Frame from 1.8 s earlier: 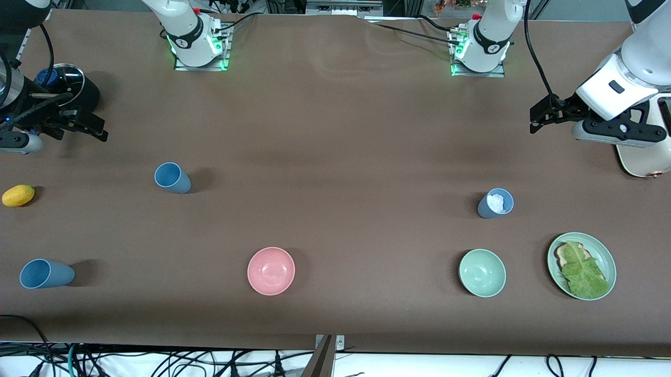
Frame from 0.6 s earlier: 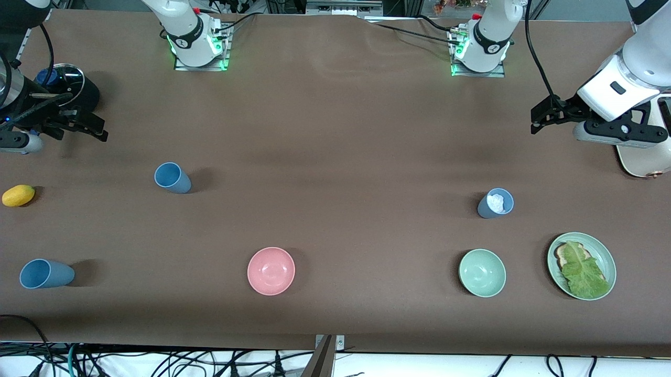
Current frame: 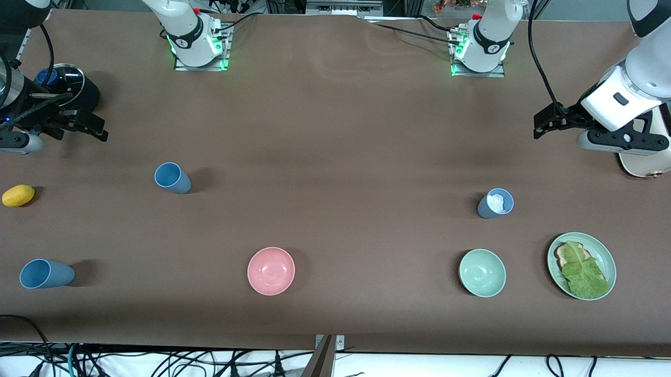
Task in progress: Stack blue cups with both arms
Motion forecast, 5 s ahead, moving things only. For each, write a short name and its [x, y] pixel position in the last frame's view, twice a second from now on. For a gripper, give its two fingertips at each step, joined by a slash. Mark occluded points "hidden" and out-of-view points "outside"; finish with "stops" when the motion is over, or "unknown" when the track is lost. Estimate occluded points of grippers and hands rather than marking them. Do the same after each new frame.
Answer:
blue cup with white contents: [496, 203] [496, 203] [496, 203] [496, 203] [496, 203] [496, 203] [496, 203] [490, 205] [459, 207] [397, 195] [385, 192]
robot's left gripper: [537, 135]/[578, 139] [538, 136]/[579, 140] [541, 137]/[582, 141] [542, 148]/[581, 151] [519, 194]/[552, 195] [495, 203]/[524, 205] [492, 203]/[513, 205] [501, 206]/[502, 206] [475, 213]/[476, 213] [409, 197]/[411, 197] [386, 193]/[393, 192]
robot's right gripper: [64, 136]/[105, 138] [64, 136]/[105, 138] [64, 136]/[105, 138] [64, 136]/[105, 138] [68, 139]/[108, 141] [81, 153]/[119, 155] [111, 171]/[144, 173] [132, 176]/[162, 177] [136, 172]/[165, 174] [139, 174]/[167, 175] [150, 175]/[160, 175]

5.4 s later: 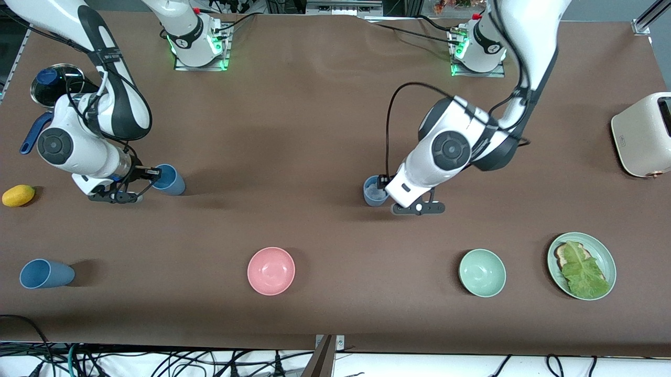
blue cup: [168, 179] [203, 174] [253, 168] [322, 167] [358, 177] [373, 179] [375, 179] [377, 182] stops
robot's left gripper: [385, 187]/[408, 186] [441, 166]/[477, 164] [513, 152]/[553, 158] [545, 123]/[586, 128] stops
robot's right gripper: [152, 178]/[154, 178] [173, 175]/[175, 176] [240, 163]/[242, 164] [312, 158]/[313, 160] [350, 168]/[351, 169] [364, 170]/[366, 171] [365, 170]/[366, 171] [365, 170]/[366, 171] [366, 167]/[369, 169] [358, 166]/[375, 181] [327, 172]/[353, 188]

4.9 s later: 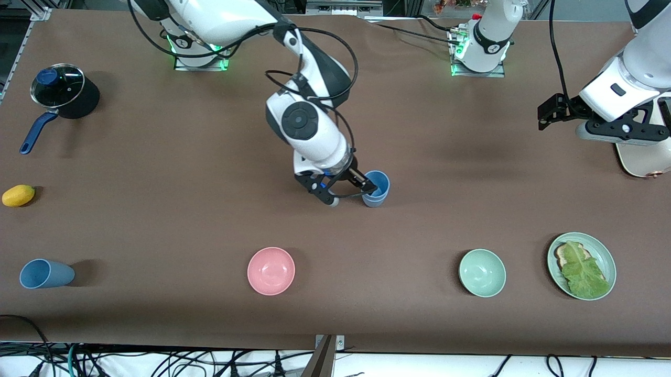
robot's right gripper: [344, 172]/[367, 190] [272, 167]/[302, 179] [216, 170]/[249, 179] [167, 168]/[202, 175] [121, 155]/[155, 159] [68, 122]/[107, 125] [52, 121]/[93, 125] [67, 130]/[109, 131] [70, 126]/[112, 127] [63, 126]/[105, 128] [58, 127]/[99, 130]

